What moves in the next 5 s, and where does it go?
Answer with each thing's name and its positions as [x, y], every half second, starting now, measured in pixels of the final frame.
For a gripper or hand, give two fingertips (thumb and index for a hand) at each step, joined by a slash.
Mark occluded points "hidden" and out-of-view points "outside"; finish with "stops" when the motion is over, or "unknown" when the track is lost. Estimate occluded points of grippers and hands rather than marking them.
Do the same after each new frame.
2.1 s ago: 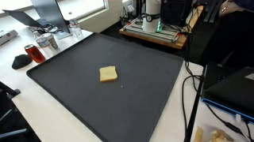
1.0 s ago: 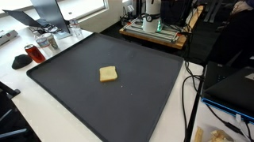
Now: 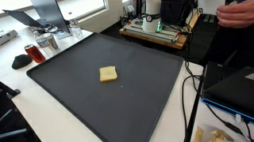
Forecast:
white dough scraper: [211, 5] [208, 4] [200, 4] [191, 6] [180, 6] [159, 7] [142, 9] [137, 14] [123, 27] [108, 42] [104, 55]
human hand on the right: [218, 7]/[216, 11] [215, 8]/[212, 11] [206, 7]/[204, 11] [212, 26]/[209, 31] [241, 50]/[236, 54] outside outside outside outside outside outside
gripper: [192, 4]/outside [190, 7]/[201, 1] [187, 7]/[189, 7] [181, 8]/[182, 8] [176, 7]/[176, 7] [158, 4]/[159, 4] [144, 8]/[145, 8] [143, 10]/[144, 10] [128, 25]/[129, 25] [115, 40]/[115, 40] [111, 53]/[112, 53]

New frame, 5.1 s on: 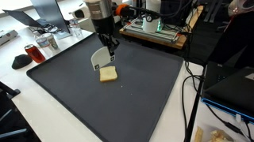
white dough scraper: [102, 58] [102, 58] [101, 58] [101, 58] [100, 60] [99, 63] [98, 66] [99, 71] [98, 75] [96, 78] [96, 68]
gripper: [111, 54]/[112, 55] [111, 55]/[111, 55] [111, 55]/[111, 55] [110, 54]/[110, 55] [113, 56]/[113, 57] [110, 59]/[110, 59] [107, 63]/[108, 64] [107, 67]/[108, 68] [106, 70]/[106, 71] [104, 74]/[104, 75] [105, 64]/[106, 65]

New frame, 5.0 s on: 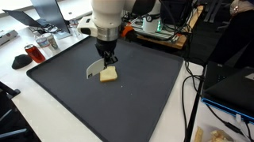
white dough scraper: [96, 68] [93, 59] [90, 57] [88, 56] [88, 58] [88, 58] [93, 56] [98, 55] [101, 54] [102, 53] [102, 51]
gripper: [105, 64]/[106, 65] [103, 56]/[103, 56] [97, 54]/[98, 54] [97, 55]/[97, 55] [97, 56]/[98, 56] [94, 56]/[94, 56] [100, 59]/[101, 59] [106, 57]/[107, 57] [112, 56]/[113, 56] [111, 54]/[111, 54] [109, 51]/[109, 51]

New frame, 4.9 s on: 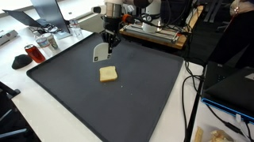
white dough scraper: [102, 53] [102, 47] [101, 45] [100, 54] [99, 62] [100, 66] [100, 67] stops
gripper: [109, 53]/[110, 53] [111, 45]/[111, 45] [108, 42]/[109, 42] [107, 51]/[107, 51] [106, 59]/[106, 59] [106, 61]/[106, 61] [107, 62]/[107, 62] stops

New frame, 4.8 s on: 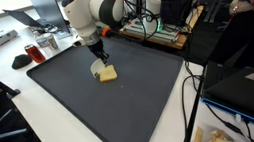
white dough scraper: [98, 68] [98, 68] [97, 67] [98, 67] [98, 68] [99, 69] [98, 69] [97, 69] [96, 69] [94, 66] [93, 64]
gripper: [105, 63]/[105, 63] [105, 63]/[105, 63] [104, 62]/[104, 63] [104, 63]/[104, 63] [105, 63]/[105, 64] [105, 63]/[105, 64] [104, 64]/[105, 64] [102, 64]/[103, 64] [101, 64]/[102, 64] [99, 61]/[99, 61] [100, 58]/[101, 58]

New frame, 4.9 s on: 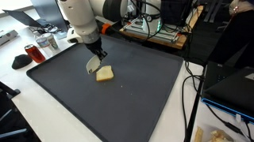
white dough scraper: [94, 64] [90, 62] [86, 58] [84, 54] [82, 51] [80, 50] [80, 54] [81, 58] [82, 58] [84, 58] [87, 58]
gripper: [100, 59]/[101, 59] [97, 58]/[98, 58] [94, 56]/[95, 56] [93, 53]/[93, 53] [91, 52]/[91, 52] [92, 51]/[92, 51] [91, 55]/[91, 55] [91, 59]/[91, 59] [92, 58]/[92, 58] [93, 57]/[94, 57] [97, 57]/[97, 57]

